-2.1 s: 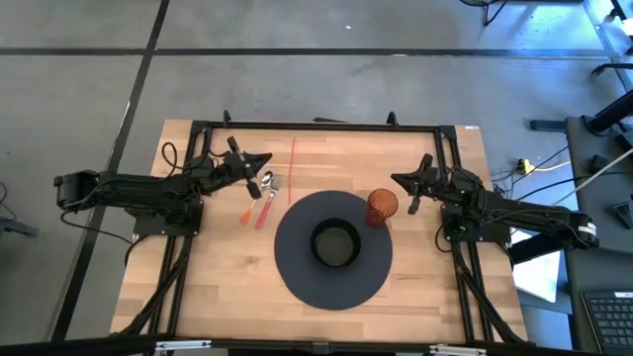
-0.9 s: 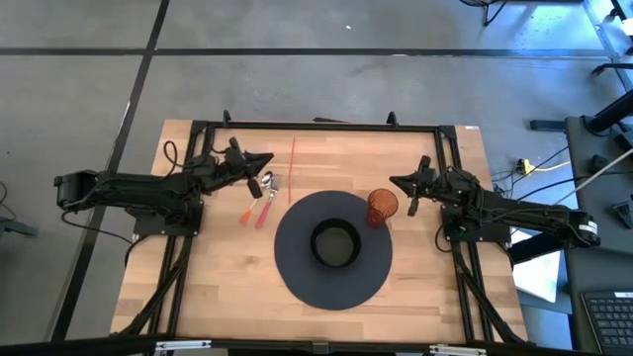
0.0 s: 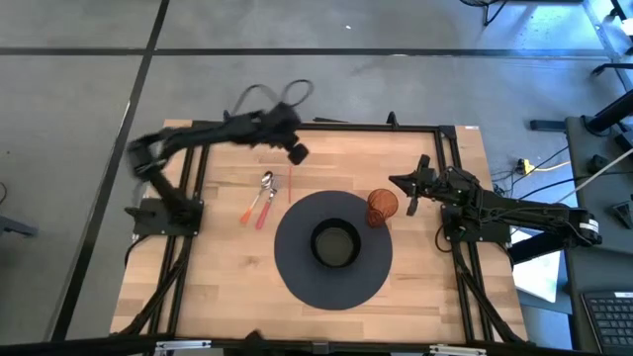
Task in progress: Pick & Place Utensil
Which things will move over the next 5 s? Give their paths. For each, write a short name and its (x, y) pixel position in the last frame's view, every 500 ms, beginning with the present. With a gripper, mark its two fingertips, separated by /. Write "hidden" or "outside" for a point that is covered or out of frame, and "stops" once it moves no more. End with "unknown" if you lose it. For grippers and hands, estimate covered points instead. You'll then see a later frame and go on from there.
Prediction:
pink-handled fork: (268, 203) (268, 203) (268, 203) (268, 203) (268, 203) (265, 201) (259, 199) stops
robot's left gripper: (298, 139)/(298, 139) (301, 138)/(303, 140) (292, 143)/(300, 150) (282, 151)/(291, 157) (287, 149)/(295, 155) (290, 156)/(296, 162) (293, 160)/(293, 161) (297, 154)/(297, 154) (314, 152)/(314, 152) (345, 164)/(345, 164) (363, 158)/(363, 158)
robot's right gripper: (389, 178)/(389, 177) (388, 181)/(388, 180) (388, 179)/(388, 178) (388, 179)/(388, 178) (388, 179)/(388, 178) (388, 180)/(388, 179) (388, 180)/(388, 179) (388, 180)/(388, 179) (387, 183)/(388, 182) (391, 181)/(391, 180) (396, 174)/(397, 163)

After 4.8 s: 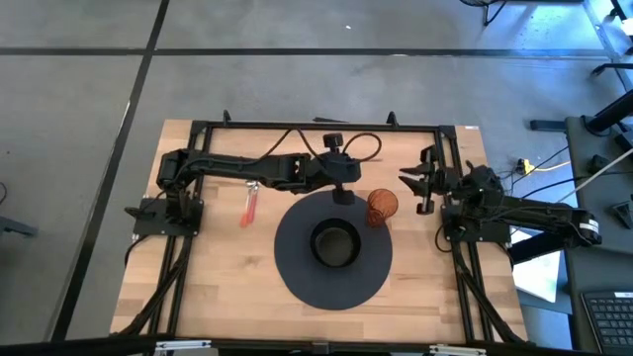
red straw: hidden (357, 169) (358, 173) (360, 177) (363, 180) (362, 180) (361, 180) (374, 167) (403, 180) (386, 198) (380, 201)
robot's left gripper: (359, 160)/(359, 160) (368, 166)/(368, 167) (369, 172)/(369, 172) (369, 172)/(369, 172) (365, 174)/(365, 176) (332, 180)/(332, 186) (297, 173)/(297, 173) (264, 158)/(264, 158) stops
robot's right gripper: (398, 176)/(398, 170) (386, 177)/(386, 160) (382, 178)/(380, 162) (381, 176)/(380, 175) (380, 175)/(380, 175) (379, 175)/(379, 175) (378, 177)/(378, 177) (387, 159)/(387, 159) (407, 172)/(407, 172) (387, 193)/(387, 193) (379, 200)/(379, 200)

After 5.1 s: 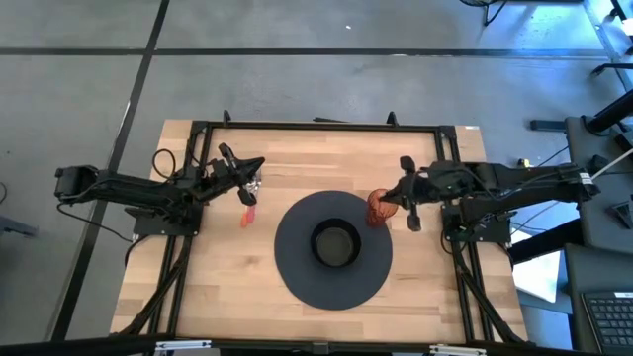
robot's right gripper: (378, 197)/(378, 197) (376, 192)/(376, 192) (374, 194)/(374, 189) (407, 187)/(407, 171) (420, 195)/(419, 194) (415, 197)/(415, 196) (400, 197)/(400, 196) stops

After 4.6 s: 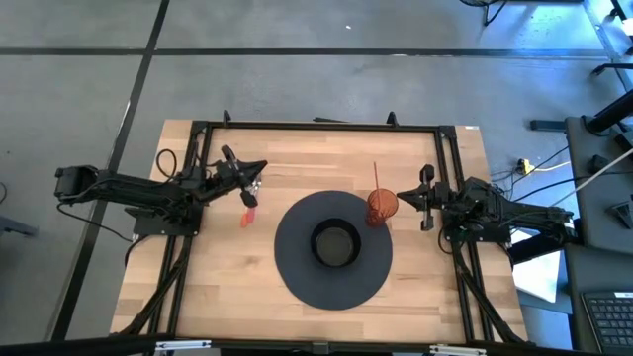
robot's left gripper: (267, 162)/(267, 162) (268, 163)/(268, 163) (269, 167)/(270, 167) (267, 179)/(267, 179) (260, 192)/(260, 192) (251, 202)/(251, 202) (251, 201)/(256, 207) (251, 196)/(258, 203) (254, 199)/(260, 206) (258, 204)/(260, 207) (264, 204)/(267, 210)

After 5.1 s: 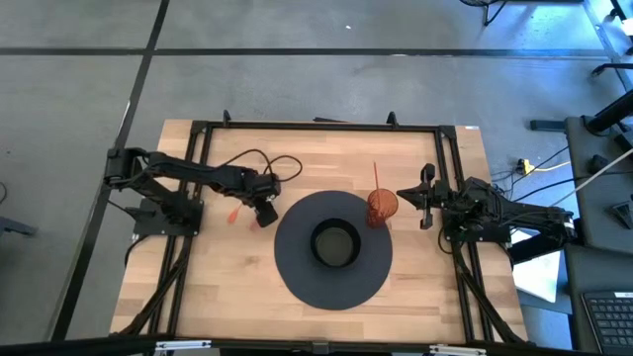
pink-handled fork: (261, 205) (263, 206) (264, 208) (265, 209) hidden hidden hidden (325, 222) hidden hidden hidden
robot's left gripper: (265, 200)/(270, 208) (265, 197)/(271, 205) (264, 202)/(269, 209) (271, 203)/(272, 204) (289, 202)/(289, 203) (309, 207)/(309, 208) (327, 222)/(327, 223) (334, 226)/(333, 227) (334, 228)/(333, 229) (333, 223)/(332, 224) (318, 202)/(318, 202)

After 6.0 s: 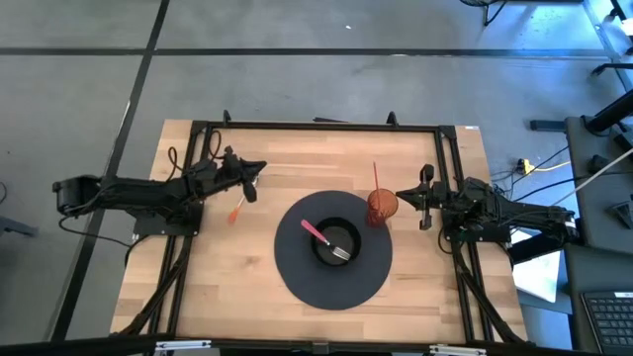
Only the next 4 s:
robot's left gripper: (267, 163)/(267, 163) (266, 163)/(266, 163) (268, 166)/(268, 166) (262, 166)/(262, 166) (253, 175)/(253, 176) stops

